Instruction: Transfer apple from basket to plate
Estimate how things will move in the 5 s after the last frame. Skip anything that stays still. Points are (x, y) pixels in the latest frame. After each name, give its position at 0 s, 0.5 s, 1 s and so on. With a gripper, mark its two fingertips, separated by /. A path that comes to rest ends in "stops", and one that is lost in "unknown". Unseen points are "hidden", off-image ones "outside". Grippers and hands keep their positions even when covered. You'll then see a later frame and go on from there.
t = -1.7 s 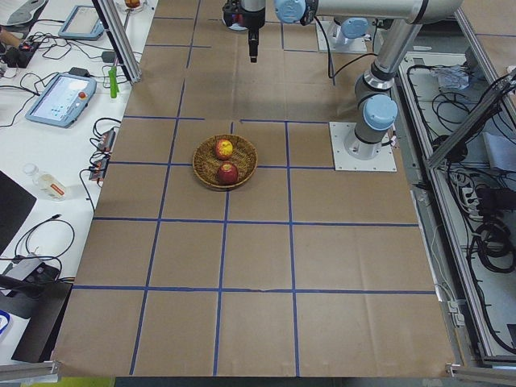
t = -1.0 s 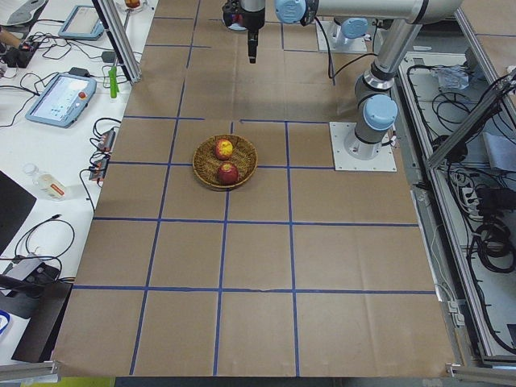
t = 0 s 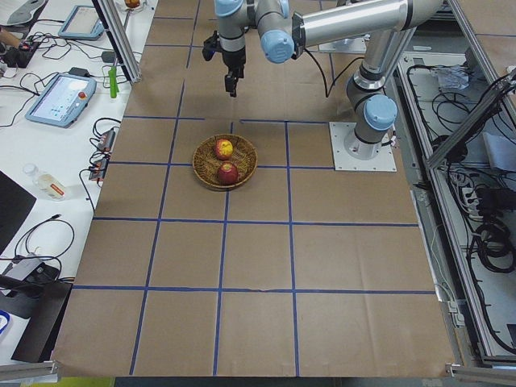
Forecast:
yellow-red apple: (223, 149) (223, 149) (223, 149) (223, 149) (223, 149) (223, 149) (222, 148) (221, 147) (223, 126) (225, 103) (226, 89)
robot's left gripper: (234, 97)/(241, 80) (219, 131)/(228, 114) (214, 146)/(223, 128) (216, 152)/(224, 135) (218, 156)/(226, 139) (218, 158)/(227, 140) (219, 161)/(227, 145) (220, 160)/(226, 149) (220, 136)/(224, 126) (229, 96)/(232, 87) (226, 76)/(229, 68)

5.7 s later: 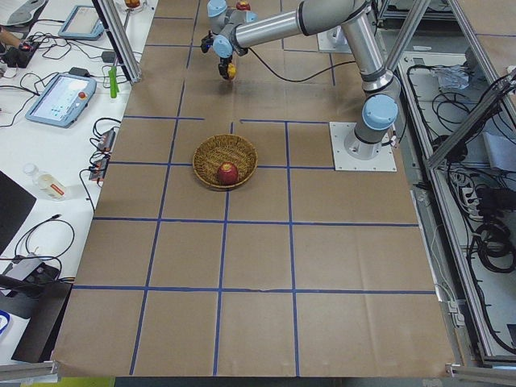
robot's left gripper: (227, 79)/(230, 71) (231, 83)/(234, 75) (230, 83)/(233, 72) (224, 71)/(228, 58) (225, 65)/(230, 50) (240, 60)/(245, 43) (248, 56)/(252, 39) stops
robot's right gripper: outside outside outside outside outside outside (251, 3)/outside (244, 31)/(244, 19) (238, 64)/(238, 52) (233, 76)/(234, 64) (232, 80)/(233, 67)

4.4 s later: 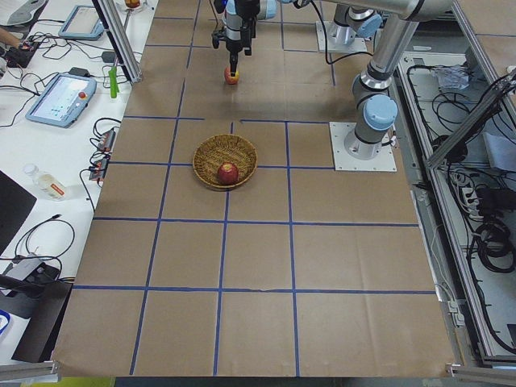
yellow-red apple: (231, 75) (231, 75) (231, 75) (231, 75) (232, 66) (233, 47) (236, 18) hidden hidden hidden hidden
robot's right gripper: (234, 75)/(235, 63) (232, 78)/(233, 65) (230, 85)/(232, 72) (231, 84)/(232, 72) (232, 79)/(232, 70) (233, 58)/(233, 50) (236, 23)/(235, 15) outside outside (240, 3)/outside (241, 6)/(239, 0)

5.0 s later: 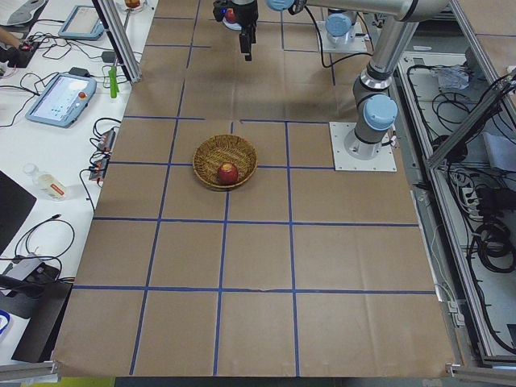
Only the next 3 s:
robot's right gripper: (241, 6)/(239, 0) (241, 6)/outside outside outside outside outside outside

